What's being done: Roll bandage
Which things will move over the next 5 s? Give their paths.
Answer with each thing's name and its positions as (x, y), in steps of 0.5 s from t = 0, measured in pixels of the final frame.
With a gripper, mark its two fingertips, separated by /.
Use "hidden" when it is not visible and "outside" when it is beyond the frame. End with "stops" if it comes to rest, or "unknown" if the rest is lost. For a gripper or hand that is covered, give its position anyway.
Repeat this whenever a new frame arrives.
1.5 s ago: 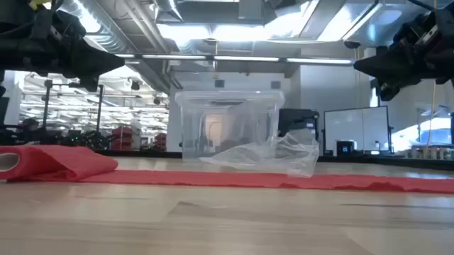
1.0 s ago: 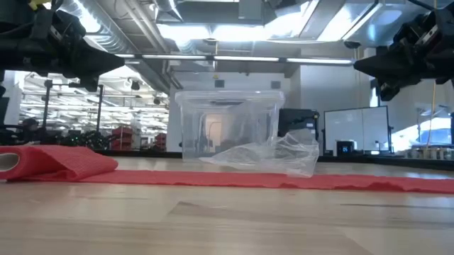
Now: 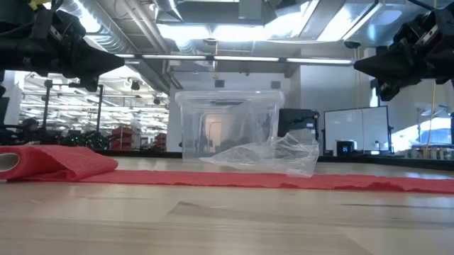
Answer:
red bandage roll: (177, 174) (177, 174) (177, 174) (177, 174) (177, 174) (181, 173) (187, 171) (192, 169) (189, 170) (183, 171) (181, 171)
clear plastic wrapper: (271, 154) (271, 154) (271, 154) (271, 154) (271, 154) (276, 154) (281, 154) (287, 154) stops
robot's left gripper: (124, 66)/(124, 66) (124, 66)/(124, 66) (124, 63)/(124, 63) (123, 31)/(123, 31) (112, 48)/(112, 47) (63, 107)/(63, 107) (49, 163)/(49, 163) (43, 167)/(43, 167) (38, 134)/(38, 134) (102, 128)/(102, 127) (100, 158)/(95, 147)
robot's right gripper: (354, 67)/(354, 67) (354, 67)/(354, 67) (354, 39)/(354, 39) (312, 26)/(312, 26) (225, 24)/(225, 24) (163, 126)/(166, 128) (193, 177)/(196, 173) (262, 190)/(256, 183) (221, 171)/(220, 166) (184, 139)/(187, 138) (165, 151)/(170, 149)

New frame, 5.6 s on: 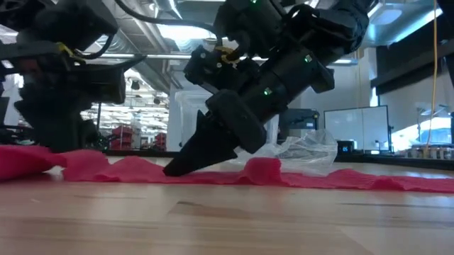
red bandage roll: (183, 172) (171, 167) (201, 171) (206, 173) (207, 174) (207, 174) (207, 174) (205, 175) (200, 175) (197, 175) (193, 174)
robot's left gripper: (69, 175)/(65, 172) outside (34, 179)/(31, 177) (41, 165)/(29, 148) (1, 131)/outside outside outside outside outside outside outside
robot's right gripper: (168, 174)/(173, 170) (220, 195)/(219, 187) (195, 175)/(197, 170) (195, 174)/(196, 168) (198, 147)/(199, 147) (105, 85)/(121, 97) outside/(5, 145) outside/(13, 146) outside/(18, 156) outside/(20, 116) (58, 93)/(79, 95)

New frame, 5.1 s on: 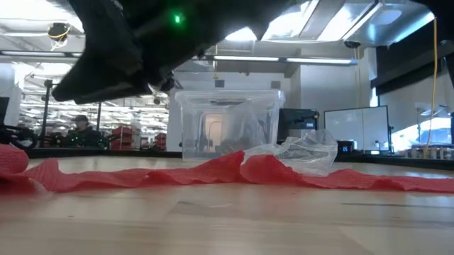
red bandage roll: (192, 174) (192, 174) (186, 174) (176, 174) (176, 174) (176, 173) (175, 172) (171, 169) (165, 164) (162, 163) (154, 143)
robot's left gripper: outside outside outside outside outside outside outside outside (20, 133)/(17, 128) (34, 133)/(33, 132) (65, 43)/(65, 43)
robot's right gripper: (64, 97)/(82, 101) (74, 129)/(95, 131) (63, 159)/(86, 156) (67, 159)/(89, 154) (67, 157)/(88, 153) (65, 165)/(87, 159) (68, 172)/(91, 168) (66, 176)/(89, 172) (58, 177)/(82, 174) (57, 176)/(82, 171) (153, 85)/(159, 89)

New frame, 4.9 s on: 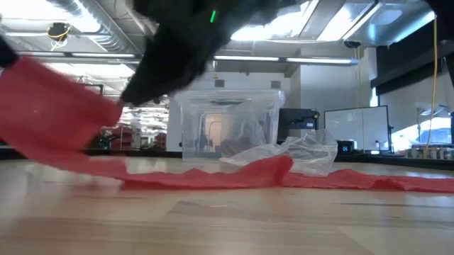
red bandage roll: (138, 149) (216, 120) (298, 127) (212, 89) (226, 79) (238, 80) (239, 82) (240, 82) (240, 82) (257, 83) (321, 62)
clear plastic wrapper: (288, 154) (288, 154) (277, 155) (259, 151) stops
robot's left gripper: (49, 72)/(48, 72) outside outside outside outside outside outside outside outside outside outside
robot's right gripper: (128, 100)/(138, 103) outside/(247, 9) outside outside outside outside outside outside outside outside outside

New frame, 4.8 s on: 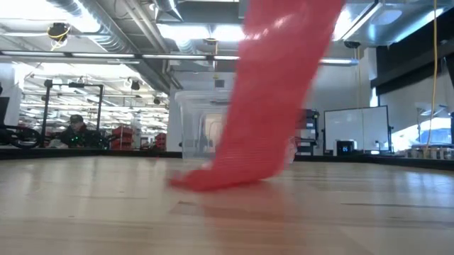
red bandage roll: (271, 89) (397, 21) (330, 58) (302, 89) (335, 113) (353, 121) (353, 116) (352, 114) (350, 110) (352, 104) (351, 102)
robot's left gripper: outside outside (247, 4)/(247, 4) (277, 18)/(277, 19) (305, 65)/(305, 65) (304, 73)/(304, 73) (303, 72)/(304, 73) (305, 70)/(306, 70) (305, 73)/(307, 73) (306, 74)/(307, 74) (312, 69)/(313, 69)
robot's right gripper: outside outside outside outside (245, 71)/(249, 78) (254, 45)/(260, 69) (246, 7)/(249, 41) (281, 8)/(281, 46) outside/(285, 25) outside/(304, 24) outside/(312, 18)

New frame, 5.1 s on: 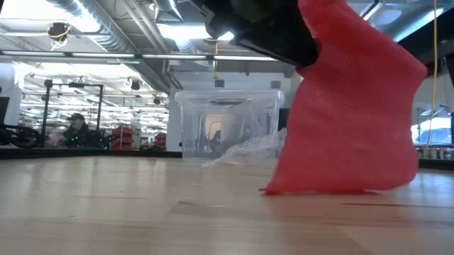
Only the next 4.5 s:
red bandage roll: (350, 103) (362, 101) (363, 101) (359, 90) (342, 64) (323, 74) (305, 84) (336, 42) (354, 28) (299, 18)
robot's left gripper: (316, 66)/(317, 66) (315, 73)/(317, 74) (315, 74)/(317, 75) (314, 73)/(316, 73) outside outside outside outside outside outside
robot's right gripper: outside/(297, 11) outside/(336, 9) outside/(366, 31) (395, 15)/(373, 39) outside (446, 67)/(406, 99) (381, 81)/(353, 105) outside outside outside

